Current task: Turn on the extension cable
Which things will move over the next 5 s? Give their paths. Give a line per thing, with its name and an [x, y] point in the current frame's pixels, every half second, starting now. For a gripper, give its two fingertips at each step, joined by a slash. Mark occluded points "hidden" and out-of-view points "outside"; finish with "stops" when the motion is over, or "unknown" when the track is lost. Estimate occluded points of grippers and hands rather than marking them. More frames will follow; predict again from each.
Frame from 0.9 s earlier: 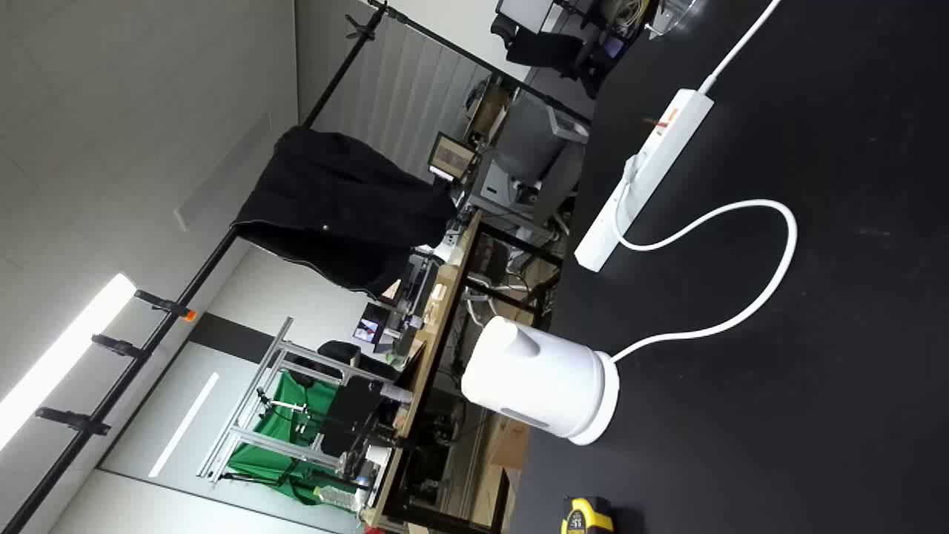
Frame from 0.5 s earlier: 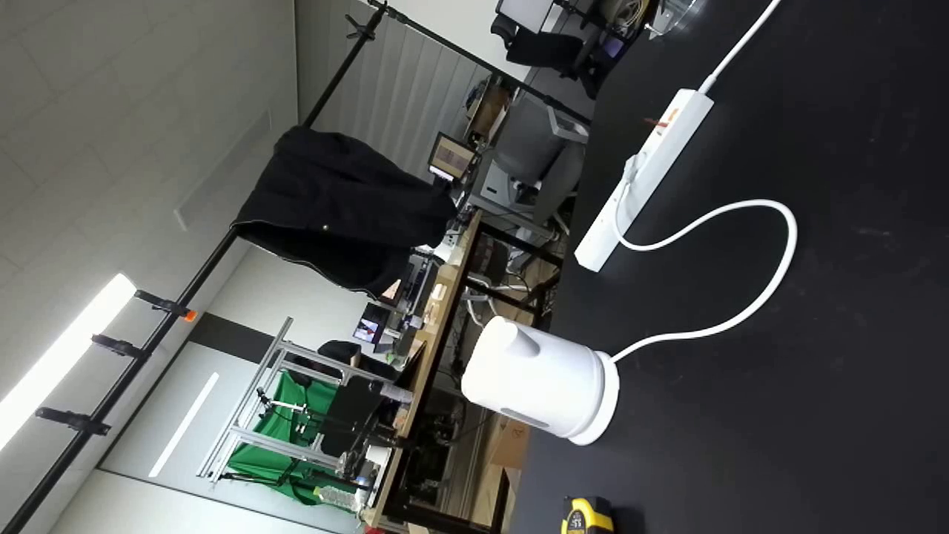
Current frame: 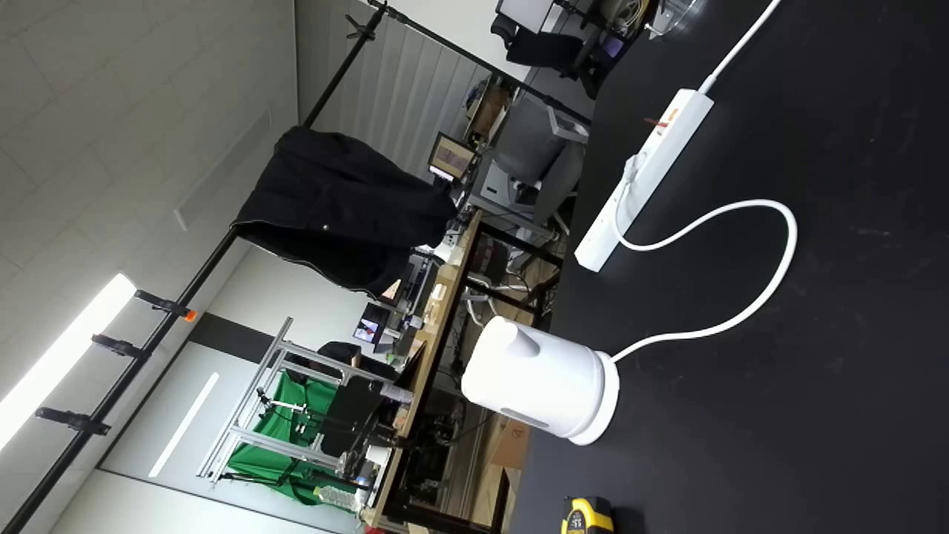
black robot gripper: outside outside outside outside outside outside [598, 25]/[601, 19] [587, 69]/[590, 63] [605, 77]/[608, 71] [606, 77]/[609, 71] [632, 97]/[635, 91]

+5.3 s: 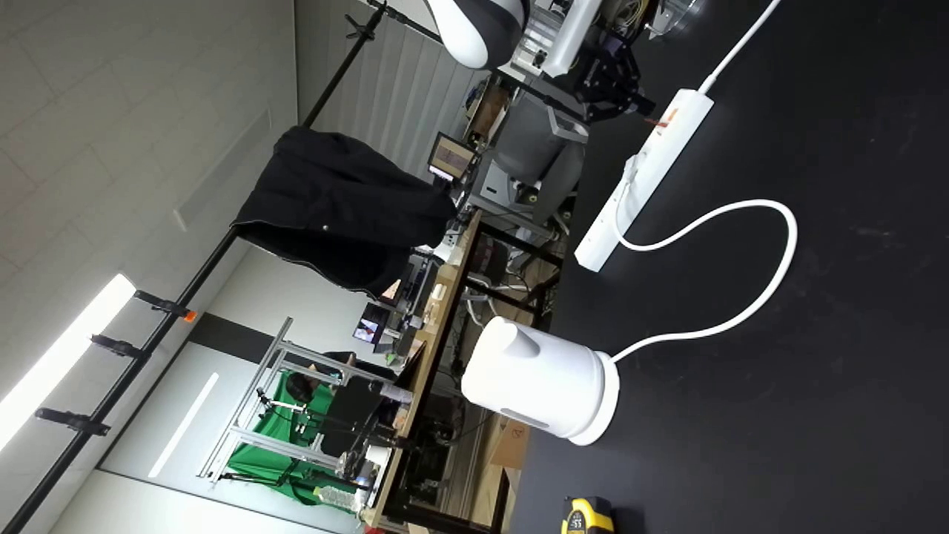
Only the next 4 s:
black robot gripper: [649, 111]/[652, 105] [657, 116]/[660, 110] [664, 120]/[667, 114] [665, 120]/[668, 114] [667, 119]/[670, 114] [674, 114]/[678, 108] [673, 109]/[678, 103] [627, 98]/[632, 88] [612, 85]/[624, 58]

